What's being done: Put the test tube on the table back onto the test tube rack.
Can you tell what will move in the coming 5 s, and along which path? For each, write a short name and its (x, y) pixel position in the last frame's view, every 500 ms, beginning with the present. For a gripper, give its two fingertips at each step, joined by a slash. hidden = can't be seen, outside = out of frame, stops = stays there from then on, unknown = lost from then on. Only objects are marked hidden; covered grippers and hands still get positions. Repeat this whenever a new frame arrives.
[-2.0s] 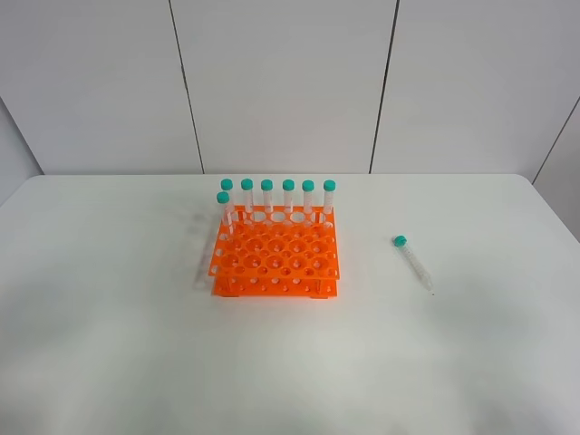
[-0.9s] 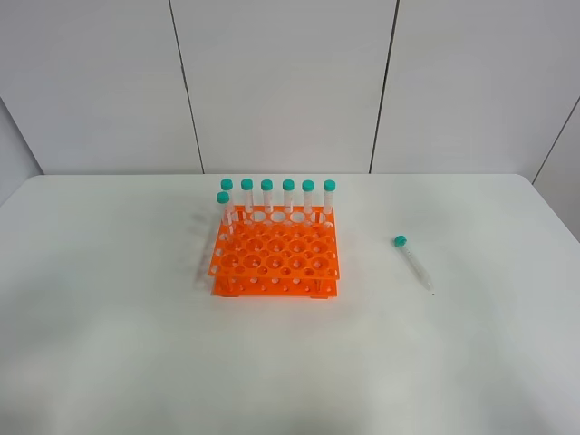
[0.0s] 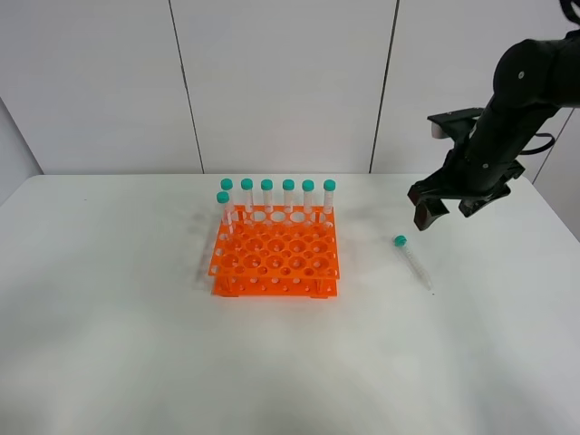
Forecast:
clear test tube with teal cap: (414, 262) (414, 262) (414, 262) (414, 261) (415, 254) (418, 227) (386, 181) (316, 171) (293, 187) (305, 207) (322, 231)
right gripper: (422, 226)/(466, 213) (416, 264)/(455, 250) (410, 282)/(448, 269) (420, 280)/(437, 275) (423, 273)/(435, 269) (427, 248)/(438, 243) (395, 204)/(405, 199) (325, 195)/(336, 187) (298, 216)/(312, 203) (304, 239)/(320, 224) (315, 268)/(333, 252)

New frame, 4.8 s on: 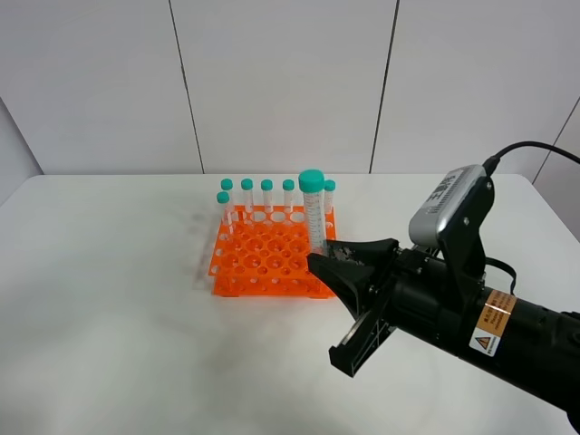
clear test tube with teal cap: (316, 226) (331, 239) (333, 240) (333, 239) (333, 239) (333, 239) (333, 239) (333, 239) (334, 235) stops
left gripper: outside outside outside (87, 348)/(63, 259) (171, 262)/(156, 196) (238, 231)/(220, 174) (298, 221)/(273, 168) (348, 222)/(314, 174) (358, 216)/(325, 172) (354, 209)/(330, 175) (352, 206)/(333, 177)
right gripper: (310, 262)/(328, 247) (322, 276)/(339, 261) (324, 278)/(341, 263) (324, 278)/(340, 263) (324, 278)/(340, 263) (324, 278)/(340, 263) (324, 278)/(340, 263) (324, 278)/(340, 262) (324, 275)/(340, 260) stops

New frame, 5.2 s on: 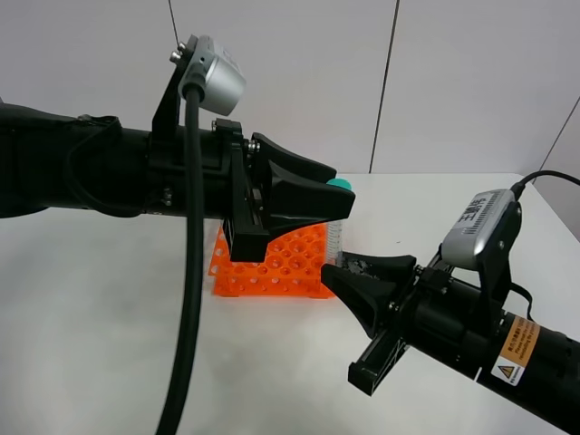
clear test tube with teal cap: (334, 233) (333, 232) (333, 230) (333, 230) (333, 228) (332, 223) (327, 211) (300, 190) (291, 183) stops
left gripper: (352, 206)/(333, 177) (361, 201)/(343, 174) (382, 217)/(365, 190) (379, 210)/(364, 186) (376, 203)/(365, 185) (372, 195)/(362, 178) (367, 179)/(356, 164) (334, 159)/(323, 147) (324, 152)/(313, 142) (326, 153)/(315, 142) (329, 153)/(318, 143)
right gripper: (324, 273)/(340, 258) (322, 274)/(338, 260) (321, 272)/(337, 257) (321, 272)/(337, 257) (322, 271)/(338, 256) (318, 274)/(344, 252) (319, 282)/(361, 249) (377, 292)/(398, 285) (414, 285)/(429, 282) (459, 232)/(479, 214) (517, 214)/(530, 197)

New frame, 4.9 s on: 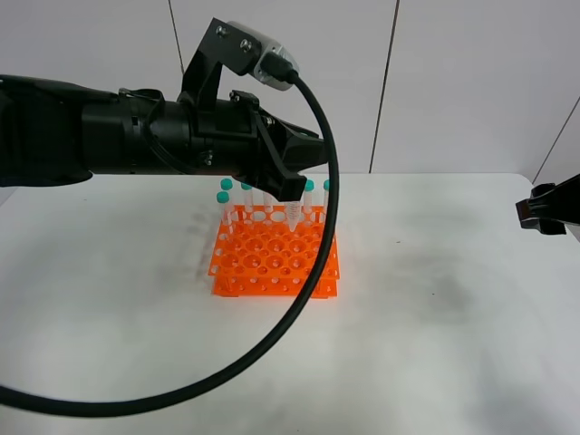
clear test tube with teal cap: (295, 185) (296, 185) (296, 186) (303, 188) (306, 189) (307, 189) (307, 189) (309, 190) (309, 190) (308, 190) (297, 185)
left gripper: (329, 153)/(317, 143) (331, 153)/(319, 143) (332, 154)/(320, 144) (339, 157)/(327, 146) (343, 159)/(330, 147) (343, 159)/(331, 147) (343, 159)/(331, 147) (345, 159)/(332, 147) (345, 160)/(333, 147) (345, 159)/(332, 147) (332, 155)/(321, 144)
right gripper: (520, 210)/(535, 192) (513, 232)/(520, 218) (560, 247)/(574, 236) outside outside outside outside outside outside outside outside

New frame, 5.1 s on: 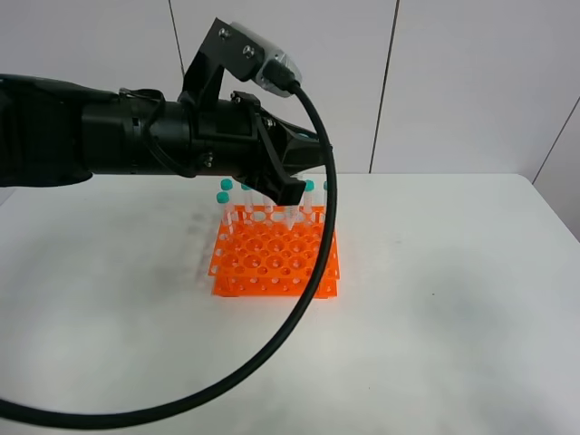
clear test tube with teal cap: (295, 184) (255, 169) (248, 156) (240, 170) (247, 187) (251, 185) (248, 184) (246, 189) (246, 191) (246, 193) (246, 196)
left gripper: (330, 154)/(319, 143) (291, 143)/(277, 132) (269, 124)/(253, 119) (255, 141)/(240, 137) (263, 156)/(248, 152) (267, 154)/(253, 150) (262, 153)/(248, 150) (259, 158)/(245, 155) (259, 160)/(244, 158) stops

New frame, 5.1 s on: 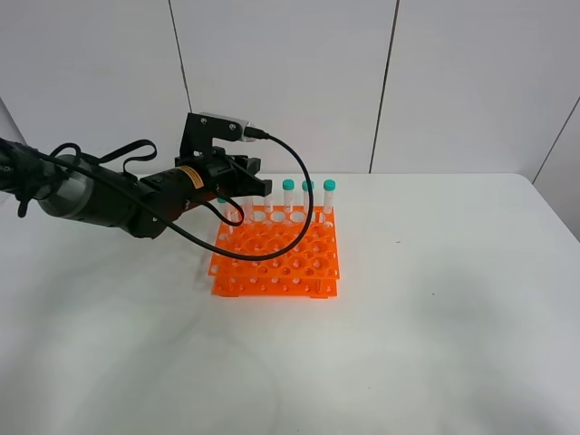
clear test tube with teal cap: (246, 197) (246, 198) (246, 204) (246, 211) (246, 213) (246, 216) (246, 216) (246, 216) (246, 216) (247, 219) (247, 225)
left gripper: (259, 165)/(245, 162) (259, 167)/(245, 164) (259, 173)/(245, 170) (260, 180)/(245, 177) (259, 182)/(244, 178) (256, 185)/(242, 182) (256, 185)/(242, 182) (257, 185)/(242, 182) (257, 186)/(243, 182) (258, 189)/(243, 185) (260, 194)/(243, 190)

